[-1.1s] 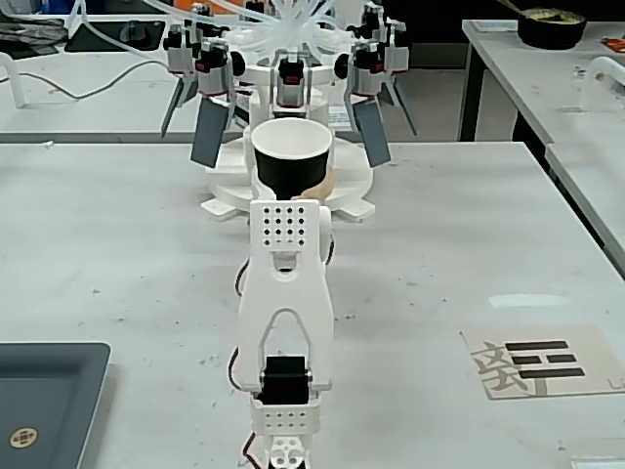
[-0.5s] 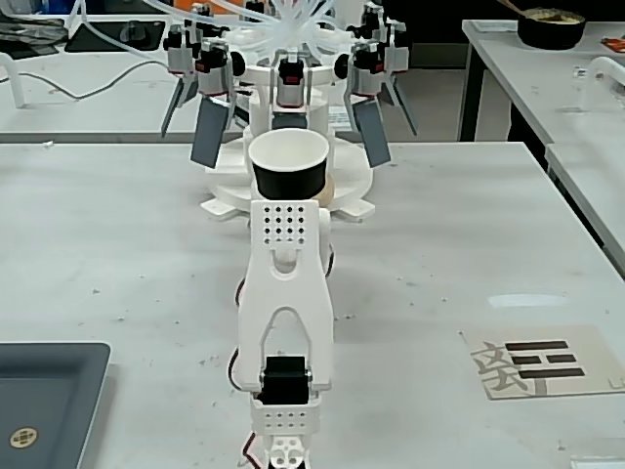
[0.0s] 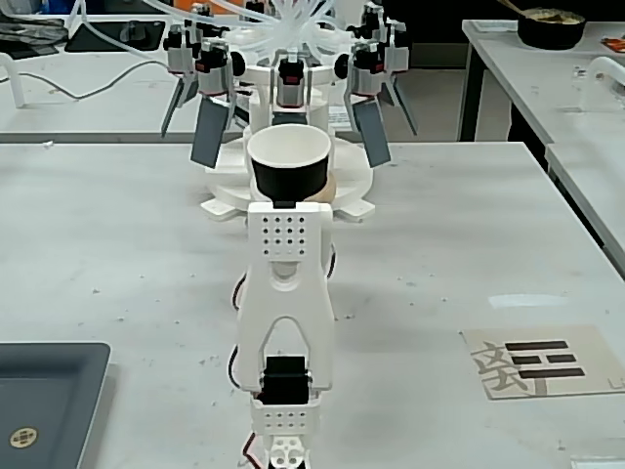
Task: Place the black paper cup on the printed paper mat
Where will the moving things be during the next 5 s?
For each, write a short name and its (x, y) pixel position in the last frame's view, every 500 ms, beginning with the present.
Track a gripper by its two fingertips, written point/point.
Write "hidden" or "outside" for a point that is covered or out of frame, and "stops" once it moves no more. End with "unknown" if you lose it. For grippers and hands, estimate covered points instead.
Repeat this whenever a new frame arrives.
black paper cup: (289, 177) (290, 186) (290, 203) (322, 200) (404, 217) (469, 240) (522, 258) (557, 278) (559, 294) (561, 309) (560, 311)
gripper: (300, 188)/(296, 188) (300, 199)/(296, 199) (299, 219)/(295, 219) (332, 219)/(328, 219) (409, 236)/(405, 235) (475, 254)/(471, 252) (527, 273)/(523, 271) (555, 293)/(551, 290) (562, 303)/(559, 301) (561, 322)/(558, 319) (567, 329)/(534, 305)

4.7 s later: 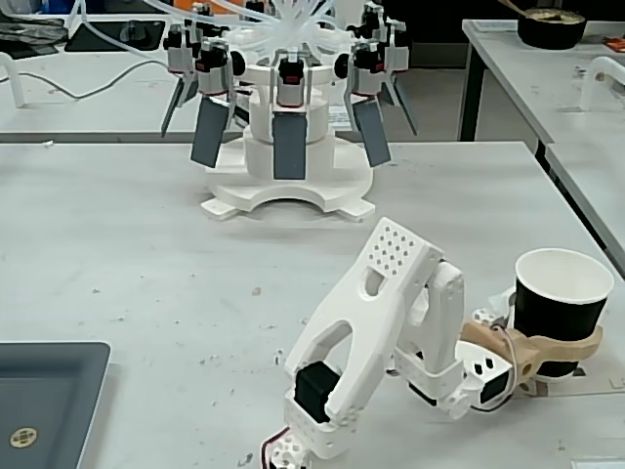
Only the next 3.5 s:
gripper: (561, 325)/(551, 318) (584, 333)/(539, 299) (577, 357)/(523, 308) (542, 341)/(494, 298) (494, 267)/(462, 250) (401, 228)/(389, 225) (327, 223)/(320, 222) (295, 192)/(287, 192)

